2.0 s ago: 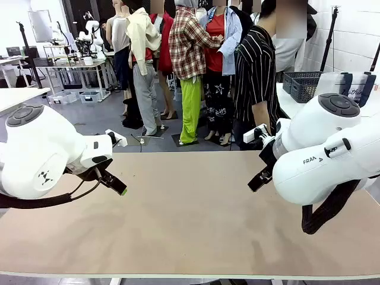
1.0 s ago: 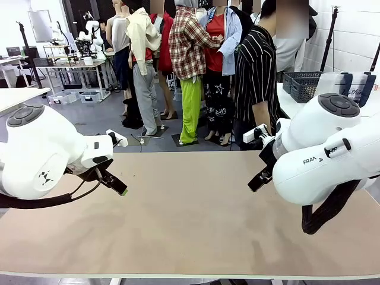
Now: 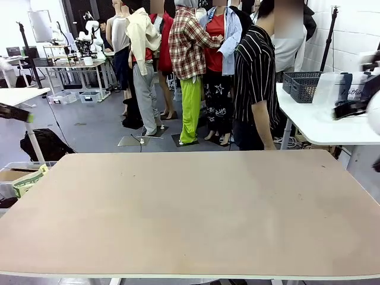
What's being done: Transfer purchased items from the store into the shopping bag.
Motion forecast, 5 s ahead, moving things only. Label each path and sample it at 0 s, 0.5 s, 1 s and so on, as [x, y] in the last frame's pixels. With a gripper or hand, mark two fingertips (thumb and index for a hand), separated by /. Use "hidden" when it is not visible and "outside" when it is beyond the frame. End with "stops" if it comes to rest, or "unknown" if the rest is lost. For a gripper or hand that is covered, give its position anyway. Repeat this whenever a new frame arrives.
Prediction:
white shopping bag with navy handles: [349, 95] [349, 95] [349, 95] [349, 95] [351, 95] [338, 86] [309, 67] [284, 67] [256, 72] [212, 83] [185, 137]
hand on the left: outside outside outside [301, 109]/[304, 113] [319, 98]/[325, 103] [309, 91]/[315, 93] [284, 84]/[290, 85] [255, 88]/[261, 89] [225, 93]/[231, 96] [202, 107]/[198, 107] [200, 123]/[191, 123]
hand on the right: outside outside outside outside outside outside [267, 131]/[267, 136] [259, 138]/[261, 143] [256, 147]/[261, 151] [268, 159]/[272, 164] outside
robot's left gripper: [28, 119]/outside outside [8, 146]/outside stops
robot's right gripper: [368, 111]/[336, 116] outside outside outside stops

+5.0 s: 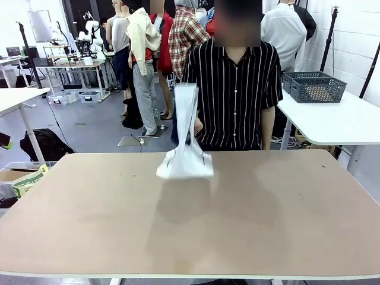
white shopping bag with navy handles: [185, 137] [186, 172] stops
hand on the left: [200, 123]/[191, 123] [199, 134]/[190, 137] outside outside outside outside outside [224, 153]/[222, 159] [264, 128]/[265, 134] [299, 100]/[302, 103] [313, 91]/[317, 94]
robot's left gripper: [6, 146]/outside [6, 146]/outside [43, 129]/[16, 125] [97, 103]/[75, 98] [90, 109]/[68, 104] [155, 106]/[137, 102] [158, 106]/[139, 102] [184, 108]/[166, 104] [195, 115]/[178, 113] [195, 125]/[177, 123] [193, 129]/[176, 127]
robot's right gripper: outside outside outside/[369, 115] [335, 93]/[306, 86] [335, 96]/[305, 90] [260, 112]/[233, 109] [253, 114]/[226, 111] [226, 129]/[198, 125] [215, 137]/[187, 132] [214, 143]/[187, 138] [211, 146]/[186, 141]

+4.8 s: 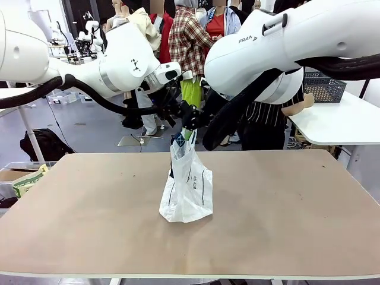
white shopping bag with navy handles: [186, 172] [186, 171] [184, 165] [182, 158] [173, 154] [164, 156] [173, 169] [178, 169] stops
dark gray plastic basket: [318, 90] [318, 91] [316, 92] [314, 93] [312, 94] [309, 91] [296, 92] [276, 107] [262, 123] [267, 133] [265, 153]
brown notebook: [318, 93] [318, 94] [316, 95] [314, 96] [312, 97] [308, 94] [294, 95] [274, 107] [260, 121] [265, 132] [263, 154]
hand on the left: [310, 95]/[313, 97] [316, 88]/[322, 90] [316, 87]/[324, 90] [315, 87]/[325, 91] [313, 90]/[323, 94] [310, 85]/[319, 87] [287, 88]/[295, 93] [253, 105]/[260, 110] [233, 121]/[237, 127] [236, 131]/[238, 139] [231, 150]/[233, 160]
hand on the right: outside outside outside outside outside outside outside outside outside [281, 107]/[290, 117] [280, 126]/[291, 136]
robot's left gripper: [193, 128]/[176, 126] [192, 130]/[179, 128] [190, 131]/[185, 130] [176, 123]/[176, 123] [144, 127]/[143, 127] [128, 127]/[127, 126] [144, 142]/[143, 142] [150, 138]/[149, 138] stops
robot's right gripper: [214, 144]/[187, 139] [206, 147]/[189, 144] [197, 146]/[194, 146] [206, 142]/[206, 142] [216, 147]/[216, 146] [216, 154]/[215, 154] [210, 157]/[210, 157] [210, 150]/[209, 150] stops

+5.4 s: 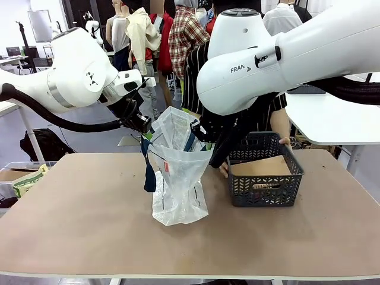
brown notebook: [261, 172] [261, 172] [261, 172] [261, 172] [261, 172] [258, 155] [254, 128] [220, 114] [178, 103] [172, 120] [174, 144]
hand on the left: [227, 164]/[228, 176] [227, 165]/[228, 176] [227, 165]/[229, 175] [227, 165]/[229, 174] [234, 160]/[243, 168] [239, 144]/[251, 149] [239, 123]/[247, 124] [212, 106]/[214, 106] [178, 88]/[174, 90] [192, 108]/[190, 111] [218, 137]/[220, 141]

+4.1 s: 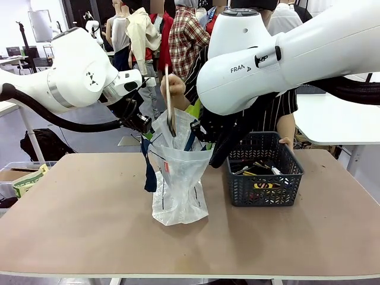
brown notebook: [170, 101] [172, 125] [174, 149] [176, 173] [176, 173] [176, 173] [175, 174] [174, 175] stops
small dark hand tool: [255, 173] [255, 173] [255, 173] [255, 173] [249, 141] [199, 107] hidden hidden hidden hidden hidden
yellow and black utility knife: [264, 186] [264, 186] [264, 186] [264, 186] [264, 186] [264, 186] [264, 186] [264, 186] [264, 186] [263, 185] [254, 178]
hand on the left: [172, 85]/[166, 87] [197, 114]/[196, 117] [223, 143]/[226, 147] [248, 172]/[256, 177] [239, 139]/[245, 143] [192, 105]/[188, 107] [201, 122]/[199, 127] [227, 152]/[231, 160] [249, 177]/[257, 187] [251, 178]/[259, 187] [244, 174]/[251, 180]

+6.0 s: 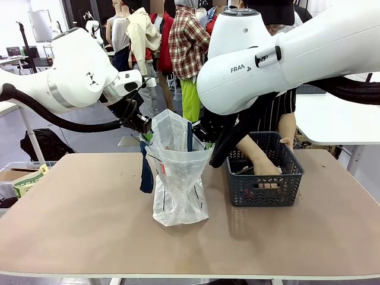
black scissors: [245, 169] [245, 169] [245, 169] [245, 169] [245, 168] [247, 156] [248, 147] [224, 123] [185, 97] hidden hidden
hand on the left: [256, 180]/[262, 188] [244, 142]/[251, 146] [185, 126]/[181, 130] [204, 147]/[203, 151] [241, 169]/[246, 174] [247, 160]/[253, 165] [246, 151]/[254, 155] [223, 117]/[231, 118] [188, 83]/[192, 84] [178, 111]/[179, 117] [180, 123]/[178, 131]

